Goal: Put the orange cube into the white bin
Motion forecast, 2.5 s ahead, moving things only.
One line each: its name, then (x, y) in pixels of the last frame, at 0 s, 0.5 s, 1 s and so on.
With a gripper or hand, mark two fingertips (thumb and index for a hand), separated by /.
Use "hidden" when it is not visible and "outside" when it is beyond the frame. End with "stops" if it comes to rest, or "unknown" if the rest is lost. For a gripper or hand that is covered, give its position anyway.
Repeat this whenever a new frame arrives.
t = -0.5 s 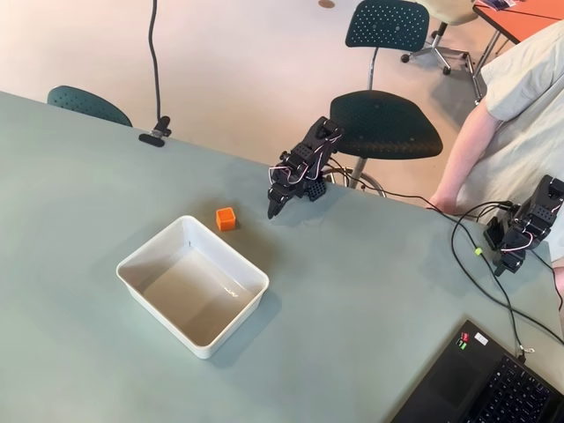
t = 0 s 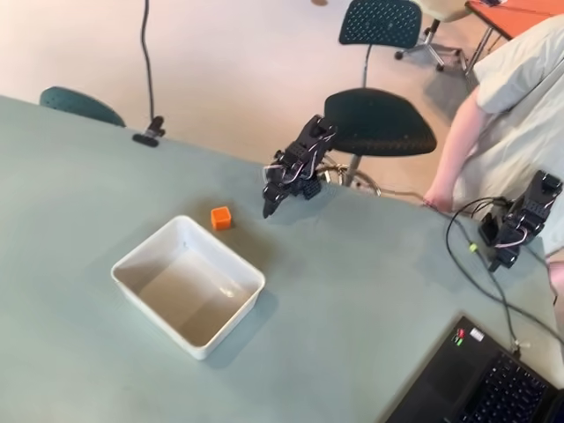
black robot gripper: (264, 217)/(266, 218) (262, 217)/(264, 218) (261, 216)/(264, 218) (243, 210)/(250, 212) (225, 205)/(236, 206) (207, 199)/(223, 200)
human hand on the left: (445, 214)/(430, 213) (477, 244)/(472, 263) (490, 262)/(490, 274) (483, 260)/(484, 273) (476, 258)/(479, 271) (469, 256)/(473, 270)
human hand on the right: (546, 267)/(551, 291) (516, 256)/(494, 277) (507, 250)/(490, 272) (500, 249)/(483, 271) (493, 247)/(475, 269) (486, 246)/(468, 267)

